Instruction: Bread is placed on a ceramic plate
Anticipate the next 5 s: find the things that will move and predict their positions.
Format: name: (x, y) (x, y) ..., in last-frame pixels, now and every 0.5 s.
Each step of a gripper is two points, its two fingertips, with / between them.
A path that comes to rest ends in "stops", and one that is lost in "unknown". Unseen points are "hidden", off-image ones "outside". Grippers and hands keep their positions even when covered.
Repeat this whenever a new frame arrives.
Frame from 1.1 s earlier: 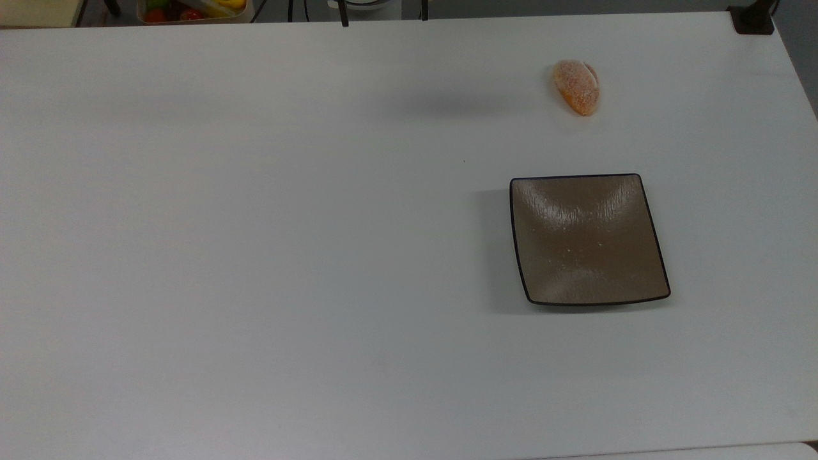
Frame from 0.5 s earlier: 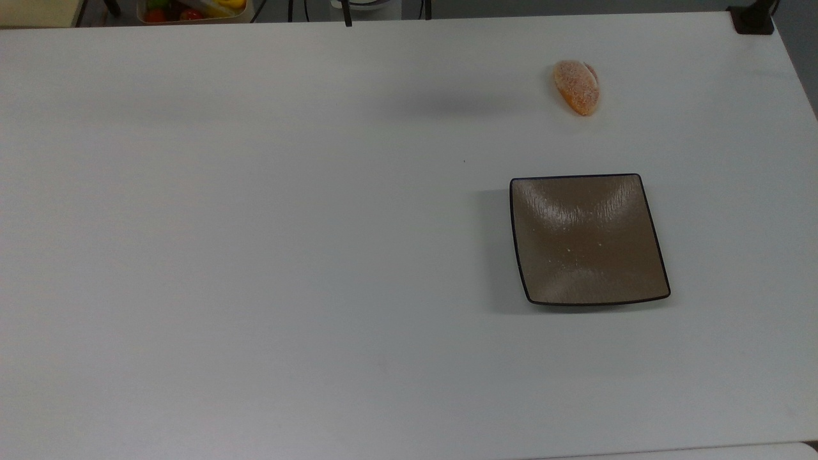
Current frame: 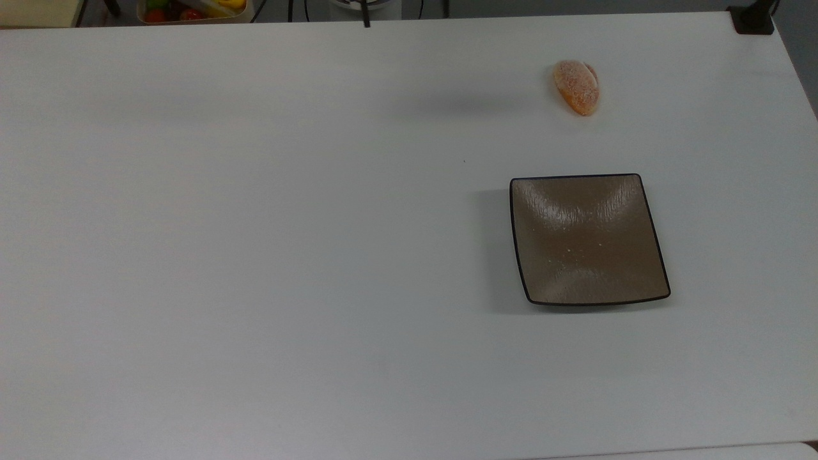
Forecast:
bread roll: (576, 87) (576, 87) (576, 87) (576, 87) (576, 87) (576, 87) (576, 87) (575, 91) (581, 90) (589, 94) (581, 125)
gripper: (374, 31)/(443, 21) outside outside (557, 40)/(604, 21) (560, 61)/(605, 42) (556, 76)/(600, 59) (553, 88)/(595, 72) (564, 90)/(585, 82) (573, 89)/(582, 86) (586, 91)/(596, 88) (574, 123)/(586, 121)

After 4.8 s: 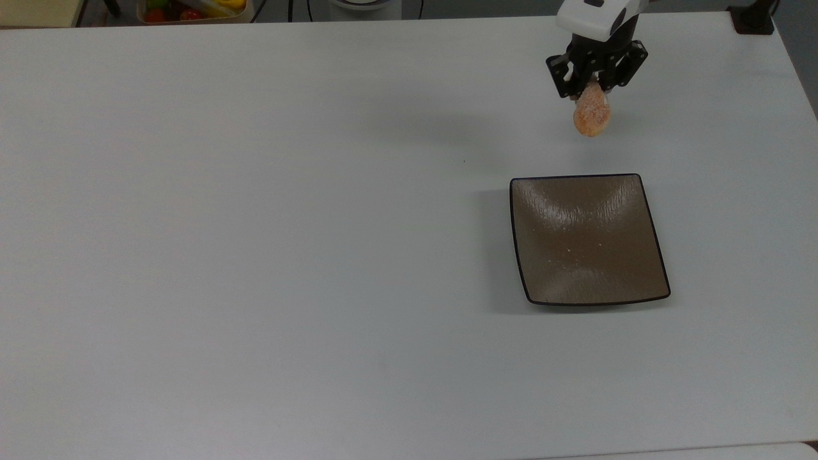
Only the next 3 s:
bread roll: (591, 105) (566, 165) (568, 213) (570, 229) stops
gripper: (581, 107)/(593, 105) (557, 167)/(569, 165) (561, 213)/(572, 210) (563, 234)/(581, 229) (549, 234)/(602, 219) (557, 192)/(617, 176) (453, 73)/(526, 66)

